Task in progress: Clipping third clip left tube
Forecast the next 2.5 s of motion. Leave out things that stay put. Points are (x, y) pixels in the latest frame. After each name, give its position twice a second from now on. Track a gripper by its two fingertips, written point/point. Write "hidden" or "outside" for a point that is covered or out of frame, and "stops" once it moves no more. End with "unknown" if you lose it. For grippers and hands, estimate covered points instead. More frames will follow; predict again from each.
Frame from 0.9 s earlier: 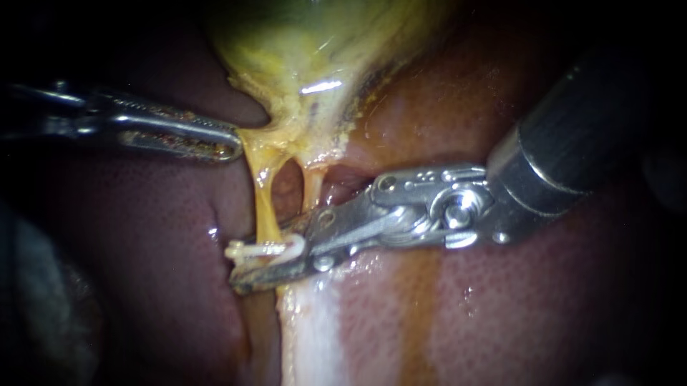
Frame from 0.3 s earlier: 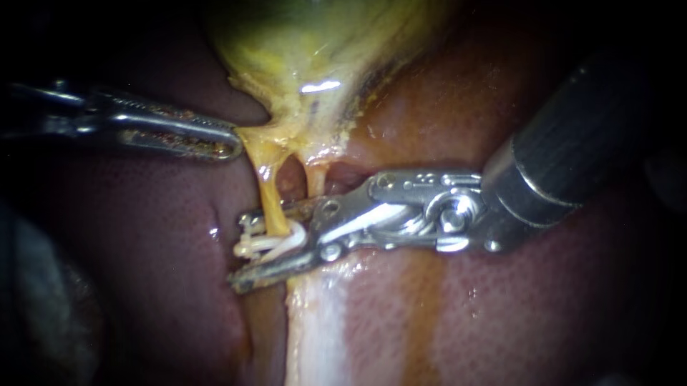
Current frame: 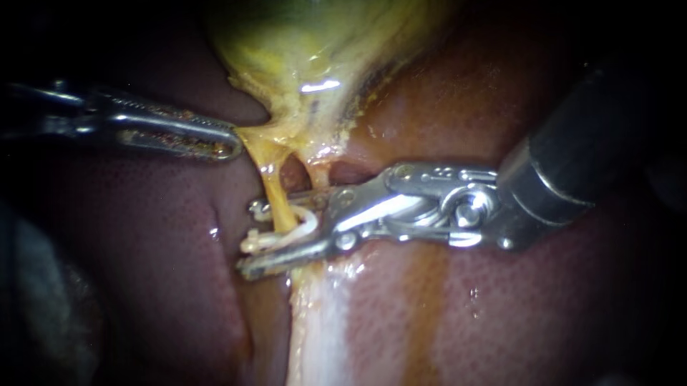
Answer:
white surgical clip: (282, 232) (282, 212) (263, 190) (262, 178) (261, 166) (261, 157)
cream locking clip: (281, 232) (281, 232) (283, 239) (282, 230) (281, 220) (280, 212)
cream locking clip: hidden (289, 257) (290, 257) (289, 248) (288, 239) (287, 232)
right gripper: (239, 270)/(250, 207) (234, 250)/(246, 193) (210, 221)/(225, 172) (212, 202)/(224, 165) (213, 183)/(222, 159) (215, 167)/(221, 153)

